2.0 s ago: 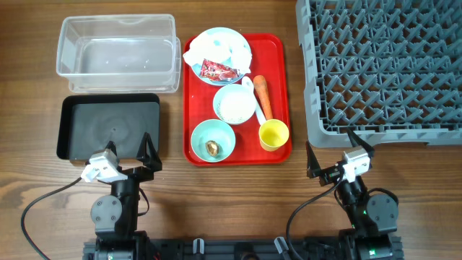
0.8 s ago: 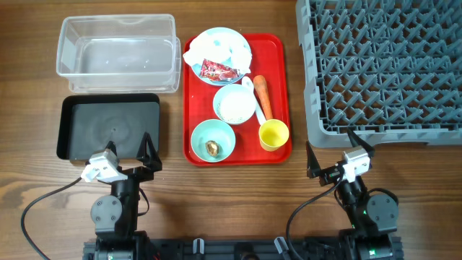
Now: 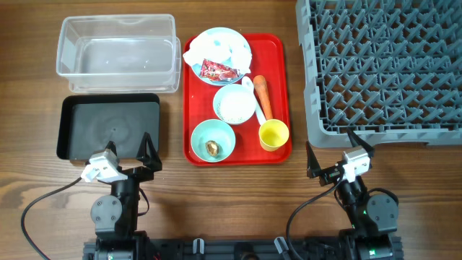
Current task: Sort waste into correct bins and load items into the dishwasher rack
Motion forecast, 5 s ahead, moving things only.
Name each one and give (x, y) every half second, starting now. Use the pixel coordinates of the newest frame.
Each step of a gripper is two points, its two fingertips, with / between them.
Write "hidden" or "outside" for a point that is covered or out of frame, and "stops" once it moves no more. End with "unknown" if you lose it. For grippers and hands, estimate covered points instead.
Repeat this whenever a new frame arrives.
red wrapper: (219, 71) (219, 71) (219, 71) (219, 71) (219, 71) (217, 75) (217, 76) (217, 76) (217, 77) (217, 77) (217, 81)
robot's left gripper: (113, 142)/(146, 134) (113, 142)/(146, 134) (113, 142)/(146, 134) (113, 142)/(146, 134) (113, 130)/(147, 128) (104, 64)/(146, 60) (161, 57)/(199, 57) (197, 43)/(232, 47) (205, 60)/(236, 63) (215, 66)/(227, 68) (221, 55)/(221, 55)
robot's right gripper: (308, 142)/(346, 129) (308, 142)/(346, 129) (308, 142)/(346, 129) (310, 141)/(350, 127) (329, 130)/(379, 121) (342, 72)/(403, 56) (305, 68)/(347, 39) (296, 77)/(333, 54) (294, 82)/(329, 62) (292, 83)/(326, 64) (292, 83)/(326, 64)

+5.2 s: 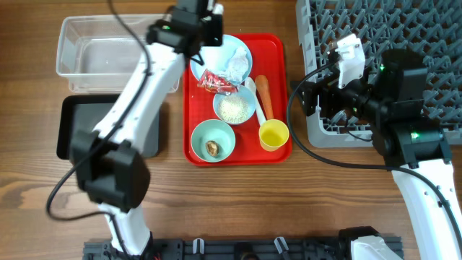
crumpled white napkin: (207, 51) (117, 65) stops
crumpled white napkin: (235, 65) (235, 65) (235, 65) (235, 65) (235, 65) (235, 65) hidden (152, 69) stops
red wrapper: (217, 83) (215, 81) (215, 81) (215, 81) (215, 81) (212, 79) (206, 77) (206, 77) (207, 77) (209, 78) (211, 77)
robot's left gripper: (209, 26)/(209, 26) (123, 39)/(142, 34) (143, 41)/(177, 36) (211, 55)/(239, 65) (222, 71)/(238, 78) (229, 65)/(229, 65) (133, 42)/(136, 41) (138, 49)/(170, 39) (198, 78)/(223, 72) (204, 81)/(222, 75) (206, 76)/(221, 72)

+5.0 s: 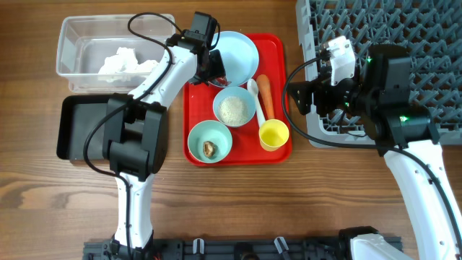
red wrapper: (211, 77) (212, 76) (212, 72) (211, 64) (169, 57) (132, 60) hidden hidden hidden (123, 63) (123, 63)
orange carrot: (266, 97) (272, 97) stops
robot's left gripper: (206, 76)/(221, 72) (209, 66)/(226, 62) (213, 69)/(224, 66) (218, 70)/(218, 70) (171, 37)/(172, 37) (115, 51)/(143, 34) (132, 47)/(161, 28) (156, 46)/(188, 31) (158, 55)/(192, 44) (177, 69)/(213, 70) (203, 78)/(239, 81)
robot's right gripper: (288, 86)/(320, 71) (288, 86)/(320, 71) (288, 86)/(320, 71) (288, 85)/(320, 70) (288, 84)/(320, 69) (288, 83)/(320, 70) (288, 72)/(321, 56) (288, 72)/(321, 57) (288, 79)/(321, 65) (308, 74)/(348, 61) (306, 78)/(345, 66)

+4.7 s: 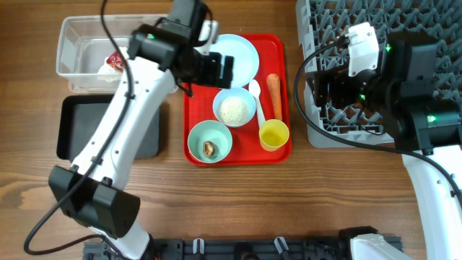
light blue bowl: (235, 107) (235, 107) (235, 107) (235, 107) (228, 105) (216, 96) (188, 98) (138, 118) (130, 110) (124, 102) (122, 95)
white rice: (233, 110) (233, 110) (233, 110) (233, 110) (228, 109) (215, 100) (185, 102) (133, 121) (124, 128) (121, 132) (123, 132)
robot's left gripper: (196, 74)/(232, 78) (213, 83)/(248, 88) (234, 98)/(262, 105) (243, 104)/(258, 108) (248, 109)/(249, 109) (248, 103)/(248, 103) (184, 90)/(184, 90) (150, 105)/(150, 105) (126, 105)/(126, 105) (122, 88)/(122, 87) (111, 83)/(111, 83)
robot's right gripper: (307, 76)/(346, 63) (303, 77)/(341, 68) (357, 62)/(396, 75) stops

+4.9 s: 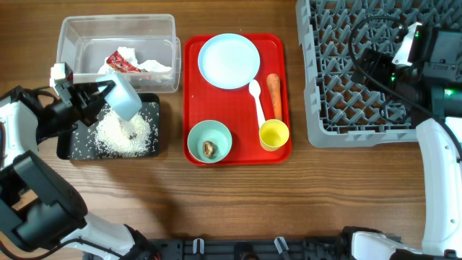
light blue bowl: (121, 96) (125, 93) (137, 92) (184, 95) (212, 100) stops
green bowl: (209, 142) (209, 142) (209, 142) (209, 142) (209, 142) (209, 142) (209, 142) (184, 130) (154, 118) (123, 105) (124, 101)
brown food scrap: (209, 149) (209, 149) (209, 149) (209, 149) (209, 149) (209, 149) (209, 149) (184, 138) (153, 126) (121, 116) hidden
robot's left gripper: (113, 83)/(113, 83) (111, 83)/(111, 83) (139, 70)/(139, 70) (230, 90)/(230, 90) (223, 103)/(237, 110) (218, 112)/(237, 118) (226, 151)/(239, 155) (222, 152)/(222, 152) (169, 108)/(169, 108) (122, 95)/(122, 95) (123, 90)/(123, 90)

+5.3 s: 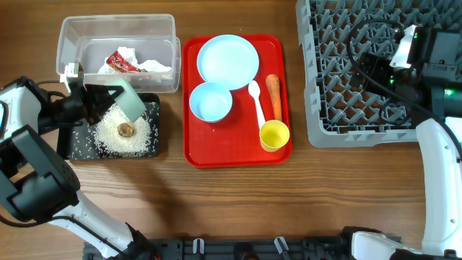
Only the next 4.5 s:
green bowl: (126, 100) (170, 99) (206, 123) (211, 131) (206, 137) stops
robot's left gripper: (123, 89)/(123, 89) (186, 99)/(186, 99) (229, 132)/(229, 132) (229, 140)/(229, 140) (219, 140)/(234, 145) (233, 109)/(258, 117) (239, 108)/(267, 117) (235, 82)/(267, 87) (187, 63)/(218, 58) (235, 95)/(264, 104)
robot's right gripper: (355, 68)/(394, 80) (355, 65)/(394, 78) (355, 65)/(394, 78) (355, 66)/(394, 78) (355, 65)/(394, 77) (350, 67)/(388, 78) (345, 68)/(383, 79) (339, 73)/(375, 83) (296, 100)/(329, 103) (298, 93)/(329, 98)

